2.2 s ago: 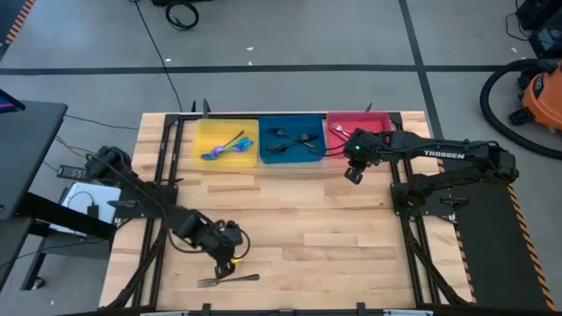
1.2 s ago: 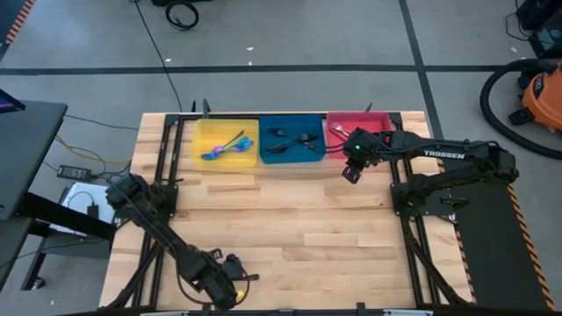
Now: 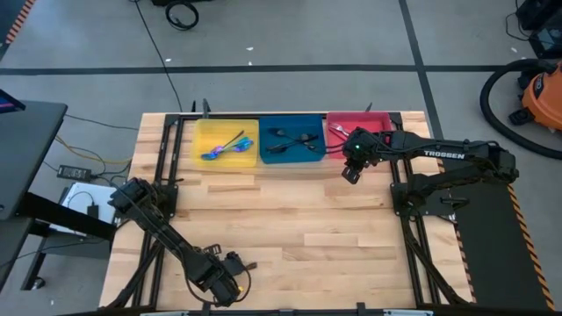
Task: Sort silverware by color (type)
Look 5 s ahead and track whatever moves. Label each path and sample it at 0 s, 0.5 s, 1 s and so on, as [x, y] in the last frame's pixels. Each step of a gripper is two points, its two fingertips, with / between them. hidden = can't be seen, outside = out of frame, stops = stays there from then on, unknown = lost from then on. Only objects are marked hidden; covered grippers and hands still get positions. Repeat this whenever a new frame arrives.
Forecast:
black fork: [226, 271] [247, 243] [267, 196] [282, 142] [288, 130] [289, 141] [290, 151] stops
robot's left gripper: [225, 277]/[225, 278] [239, 257]/[239, 257] [259, 202]/[259, 202] [278, 147]/[278, 148] [287, 129]/[287, 130] [285, 142]/[285, 142] [284, 145]/[284, 147] [284, 145]/[285, 148] [278, 136]/[279, 140] [243, 136]/[244, 141] [228, 154]/[229, 159]
robot's right gripper: [345, 164]/[347, 160] [345, 164]/[347, 160] [343, 171]/[345, 167] [336, 167]/[338, 163] [336, 165]/[338, 161] [336, 165]/[338, 161] [336, 166]/[338, 162] [336, 166]/[338, 162] [334, 157]/[336, 153] [366, 139]/[368, 135] [357, 156]/[359, 151]

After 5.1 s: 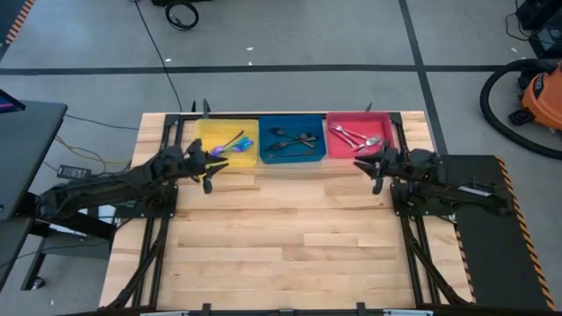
robot's left gripper: [228, 158]/[229, 162] [227, 164]/[228, 168] [227, 165]/[228, 169] [227, 165]/[228, 169] [225, 164]/[226, 168] [220, 175]/[220, 180] [213, 171]/[213, 176] stops
robot's right gripper: [354, 161]/[355, 156] [348, 170]/[348, 165] [346, 170]/[347, 165] [346, 171]/[347, 166] [350, 168]/[351, 163] [350, 173]/[350, 168] stops

